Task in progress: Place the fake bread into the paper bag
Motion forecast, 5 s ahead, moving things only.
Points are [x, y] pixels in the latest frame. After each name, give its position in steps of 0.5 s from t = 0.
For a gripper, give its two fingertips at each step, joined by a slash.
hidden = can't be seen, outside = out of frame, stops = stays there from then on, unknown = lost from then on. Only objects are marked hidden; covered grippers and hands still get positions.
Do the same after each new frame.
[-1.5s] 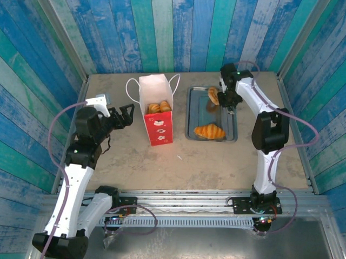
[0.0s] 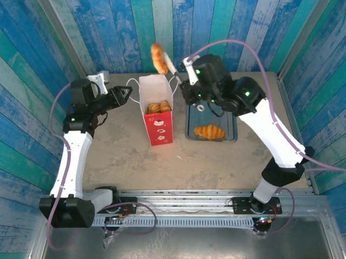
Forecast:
ring-shaped bread: [159, 58] [159, 70] [159, 81] [158, 85] [155, 86] [152, 90] [152, 97] [153, 101] [153, 103] [153, 106] [153, 107]
metal tongs with white tips: [180, 81] [179, 90] [178, 99] [177, 103] [174, 103] [172, 104] [173, 107] [182, 108] [200, 107] [219, 106] [231, 120]
robot's left gripper: [124, 91]/[131, 89] [128, 90]/[128, 90] [126, 92]/[126, 92] [125, 94]/[125, 94] [125, 94]/[125, 94] [125, 94]/[125, 94] [124, 94]/[125, 94] [124, 94]/[125, 94] [125, 94]/[125, 93] [120, 95]/[130, 92] [110, 98]/[127, 94]
robot's right gripper: [181, 86]/[186, 84] [172, 103]/[176, 101] [178, 105]/[182, 103] [178, 105]/[182, 103] [173, 107]/[177, 104] [171, 105]/[176, 102] [173, 112]/[177, 109] [171, 113]/[178, 109] [168, 102]/[176, 97] [204, 96]/[214, 93] [230, 134]/[239, 132]

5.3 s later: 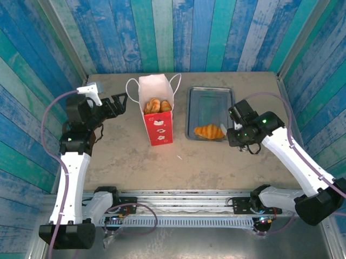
large croissant: [210, 132] [210, 132] [210, 132] [210, 132] [210, 132] [210, 132] [210, 132] [210, 132] [210, 132] [211, 131] [211, 109]
metal tongs with white tips: [234, 137] [235, 139] [233, 131] [229, 128] [225, 126] [222, 126] [221, 127] [219, 127] [218, 128] [220, 126] [223, 114]
robot's right gripper: [230, 140]/[239, 139] [232, 141]/[240, 142] [230, 133]/[238, 133] [229, 130]/[235, 125] [227, 129]/[232, 121] [223, 130]/[228, 121] [222, 131]/[226, 121] [220, 132]/[225, 122] [220, 133]/[224, 123] [221, 130]/[224, 123] [224, 116]/[228, 110]

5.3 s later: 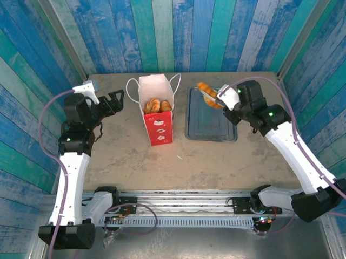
large croissant: [210, 97] [187, 74] [145, 67] [147, 78] [156, 90] [158, 99] [150, 103] stops
metal tongs with white tips: [225, 107] [205, 89] [168, 82] [166, 91] [171, 102] [172, 104] [169, 96] [182, 104] [207, 126] [214, 139] [212, 142]
robot's left gripper: [106, 97]/[123, 92] [113, 95]/[127, 90] [123, 96]/[132, 91] [128, 95]/[131, 94] [128, 94]/[128, 94] [128, 95]/[128, 95] [127, 96]/[129, 95] [119, 98]/[130, 94] [100, 113]/[118, 107] [111, 132]/[125, 122] [113, 129]/[124, 118]
robot's right gripper: [225, 108]/[230, 103] [208, 95]/[214, 90] [167, 89]/[173, 83] [169, 101]/[174, 96] [172, 110]/[179, 105] [171, 111]/[181, 104] [169, 105]/[180, 97] [197, 90]/[211, 83] [214, 127]/[226, 125] [208, 140]/[219, 139] [206, 147]/[220, 146]

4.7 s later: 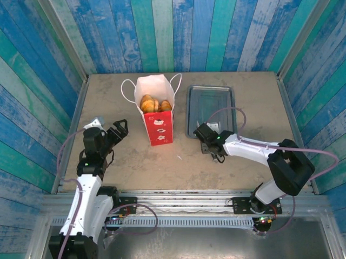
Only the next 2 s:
robot's left gripper: [113, 131]/[126, 121] [111, 127]/[122, 117] [100, 126]/[112, 113] [88, 132]/[101, 118] [98, 127]/[115, 120]
robot's right gripper: [206, 144]/[219, 143] [206, 146]/[222, 145] [213, 128]/[234, 128] [252, 122]/[273, 128] [247, 121]/[266, 125]

